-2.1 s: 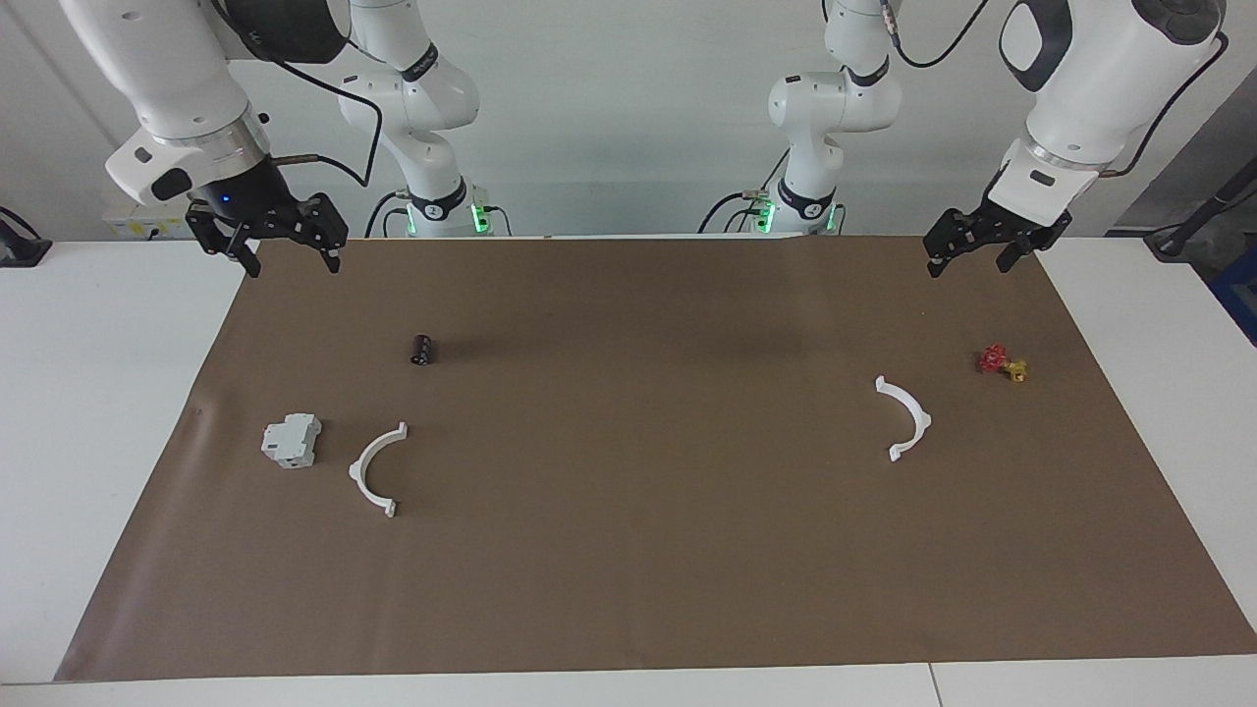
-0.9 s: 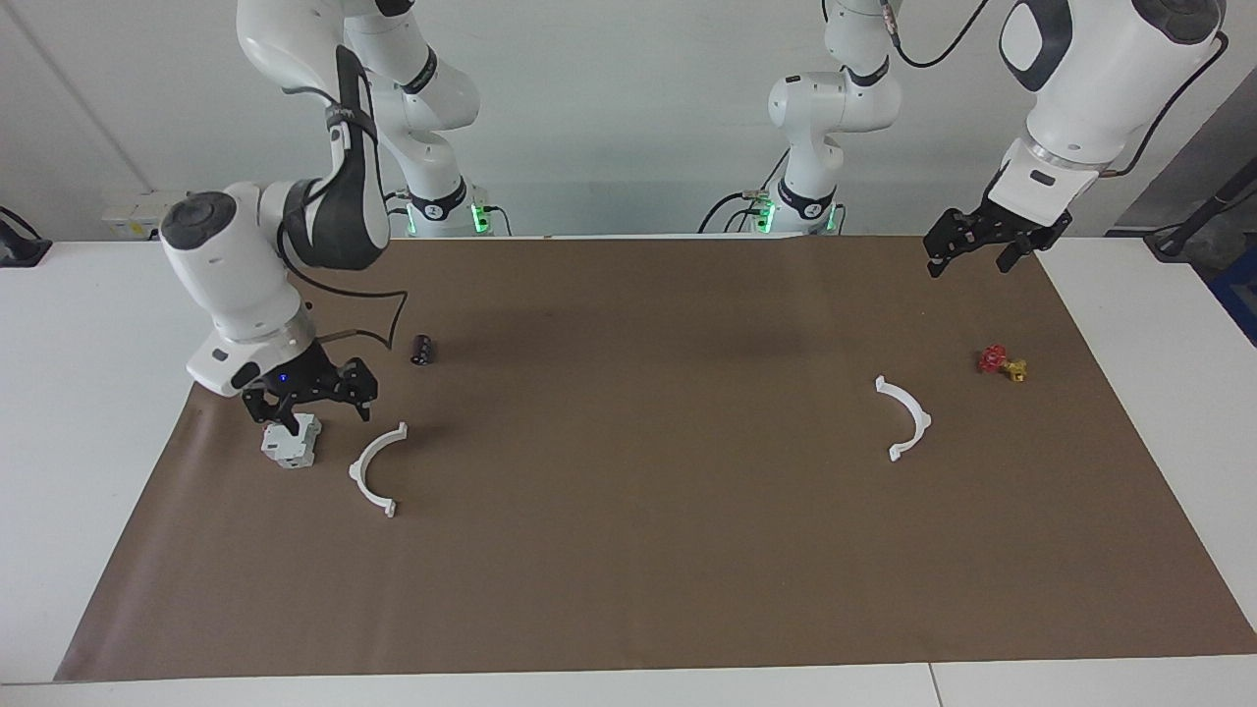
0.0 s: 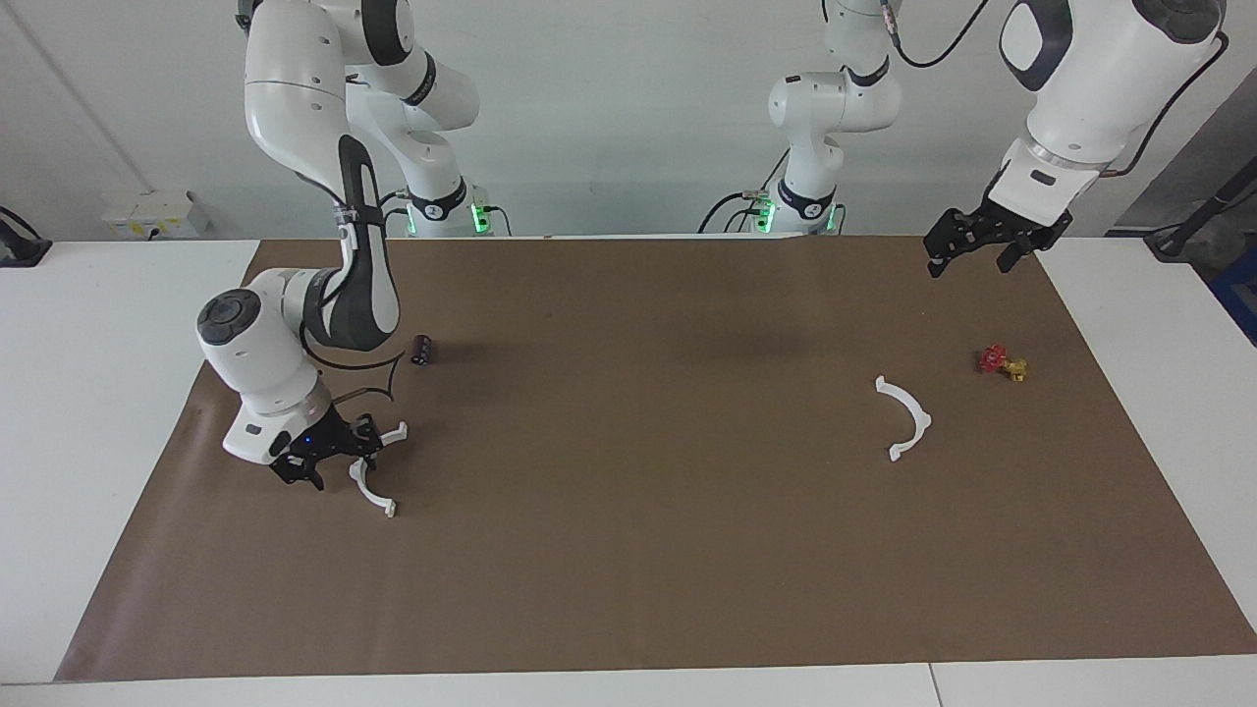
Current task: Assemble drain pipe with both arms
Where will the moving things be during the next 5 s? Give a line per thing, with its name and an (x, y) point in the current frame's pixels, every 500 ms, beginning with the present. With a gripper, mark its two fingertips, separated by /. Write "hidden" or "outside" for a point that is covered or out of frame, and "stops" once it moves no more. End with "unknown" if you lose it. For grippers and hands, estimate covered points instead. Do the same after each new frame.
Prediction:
white half-ring pipe clamp: (373, 467) (371, 462) (373, 462) (460, 444) (579, 420) (637, 404) stops
robot's left gripper: (942, 270)/(1006, 264) (942, 270)/(1006, 264) (942, 270)/(1006, 264) (942, 270)/(1007, 264) (942, 270)/(1007, 264) (942, 270)/(1007, 264) (943, 270)/(1007, 264) (943, 270)/(1007, 264) (943, 269)/(1007, 263) (946, 267)/(1010, 260) (957, 294)/(1018, 286)
robot's right gripper: (322, 484)/(369, 466) (333, 478)/(365, 466) (350, 476)/(363, 473) (466, 451)/(478, 452) (593, 405)/(605, 406) (619, 402)/(631, 404) (612, 408)/(623, 410) (622, 407)/(633, 409) (612, 399)/(655, 403) (523, 381)/(583, 388) (347, 357)/(412, 367)

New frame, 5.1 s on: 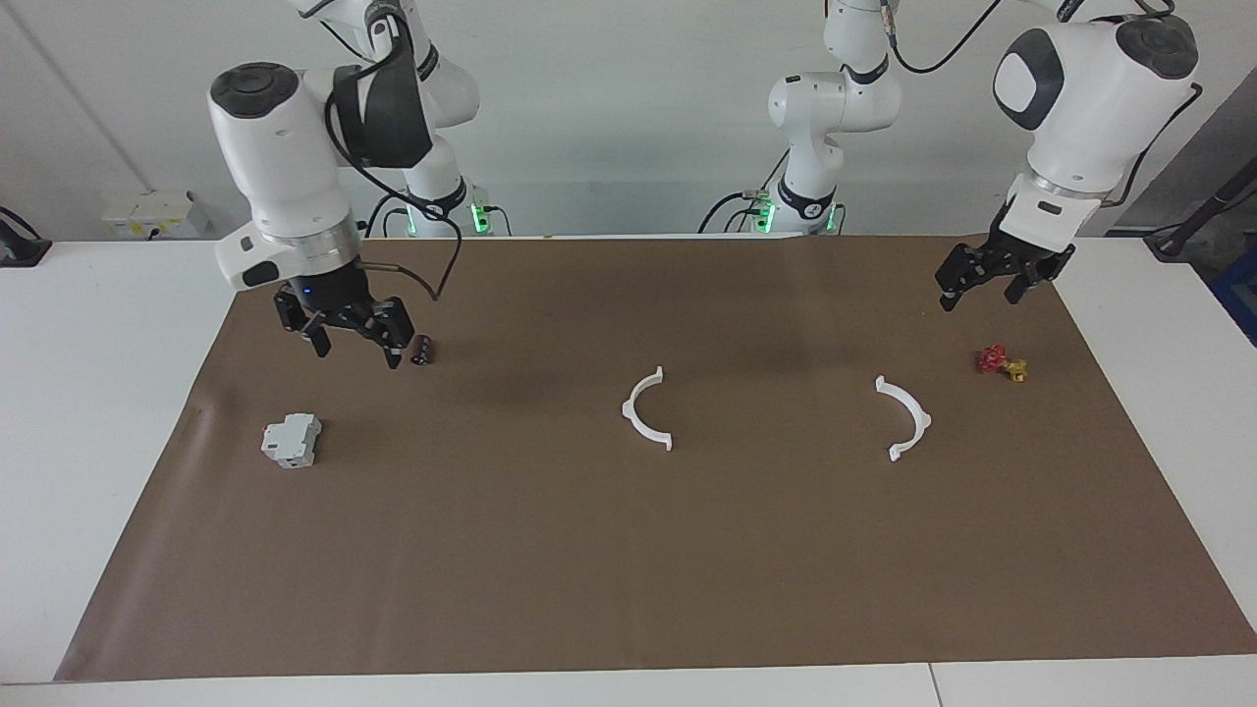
white half-ring pipe clamp: (907, 416) (907, 416) (907, 416) (907, 416) (907, 416) (907, 416) (907, 416) (907, 416) (896, 416) (861, 414) (811, 405)
robot's left gripper: (956, 299)/(1016, 291) (934, 360)/(990, 352) (938, 384)/(985, 372) (922, 392)/(959, 374) (911, 408)/(945, 389) (908, 406)/(938, 389) (903, 407)/(932, 392) (905, 407)/(917, 401) (902, 407)/(905, 405) (874, 405)/(877, 403) (820, 393)/(822, 391)
robot's right gripper: (327, 352)/(393, 363) (262, 296)/(329, 306) (258, 269)/(327, 277) stops

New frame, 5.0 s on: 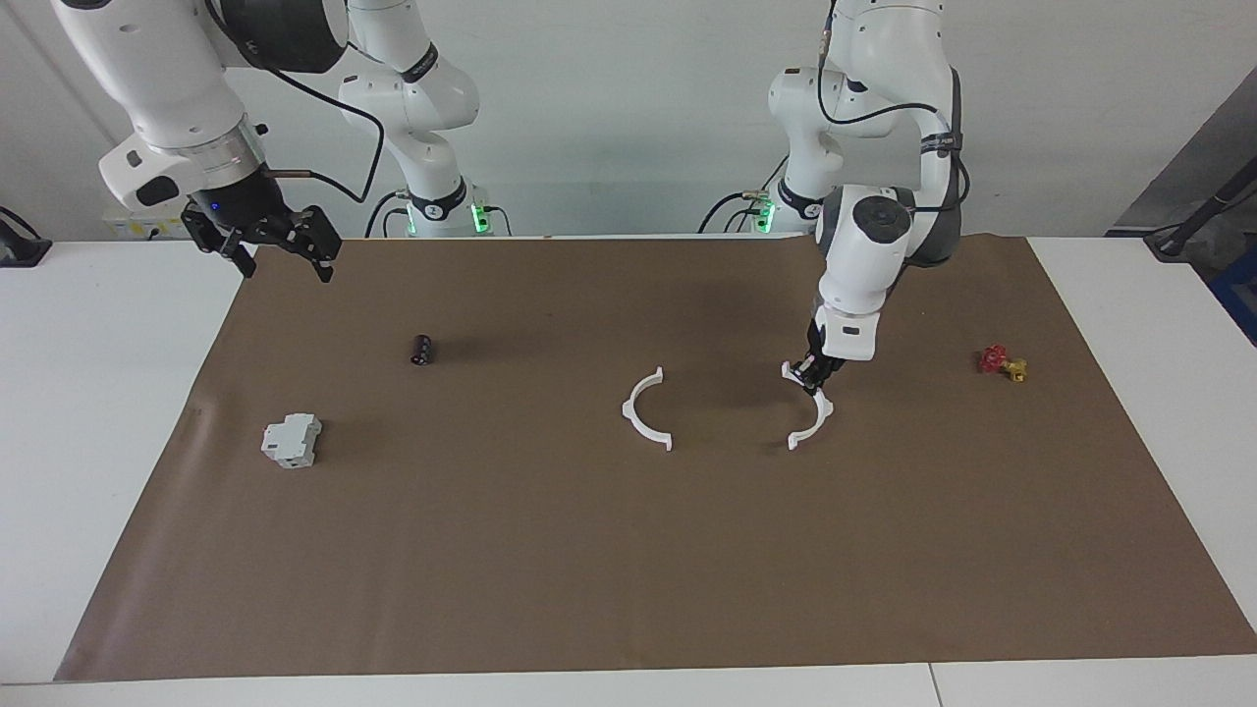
white half-ring pipe clamp: (811, 405) (774, 404) (732, 406) (702, 409) (708, 410) (711, 409) (711, 410) (716, 414) (713, 416) (706, 416) (696, 413)
robot's left gripper: (820, 393)/(822, 391) (776, 389)/(779, 387) (741, 401)/(743, 399) (703, 396)/(706, 395) (708, 398)/(710, 397) (711, 396)/(714, 393) (711, 397)/(713, 394) (716, 400)/(719, 398) (714, 402)/(717, 399) (710, 402)/(712, 400) (692, 398)/(695, 396)

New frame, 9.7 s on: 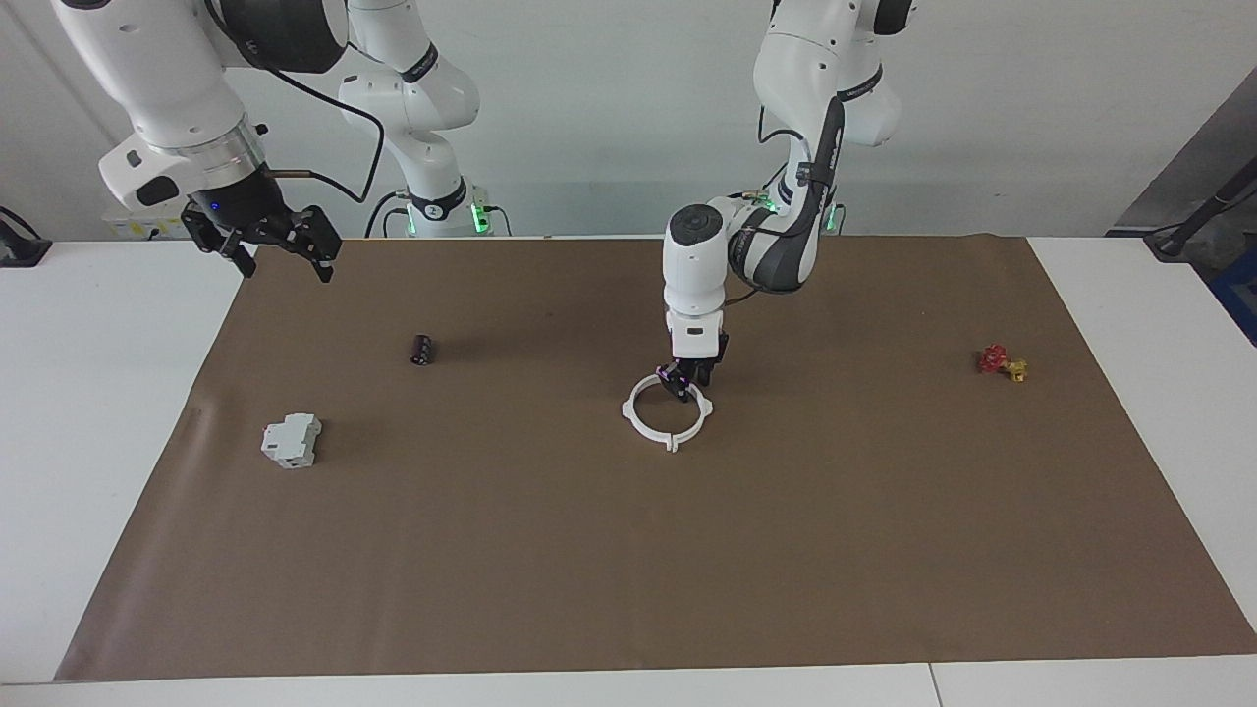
robot's left gripper: (686, 399)/(701, 387) (679, 401)/(713, 373) (681, 399)/(715, 370) (694, 383)/(728, 352) (763, 335)/(809, 307) (896, 293)/(952, 274) (958, 273)/(1018, 260) (996, 257)/(1058, 245) (956, 257)/(1022, 246) (967, 245)/(1037, 239) (968, 237)/(1036, 239)

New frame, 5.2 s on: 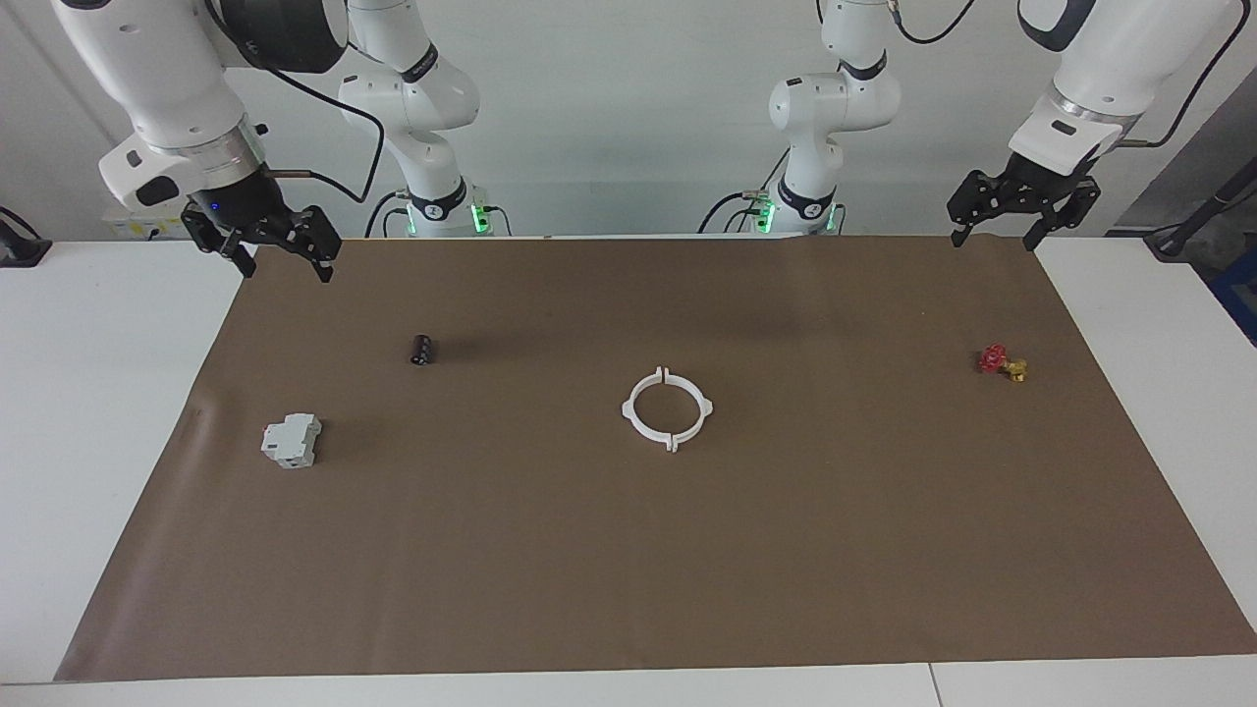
robot's left gripper: (965, 239)/(1033, 241) (958, 243)/(1025, 246) (958, 253)/(1024, 255) (947, 265)/(1012, 269) (939, 271)/(1005, 275) (946, 277)/(1012, 280) (950, 285)/(1015, 286) (959, 294)/(1027, 294) (949, 303)/(1015, 304) stops

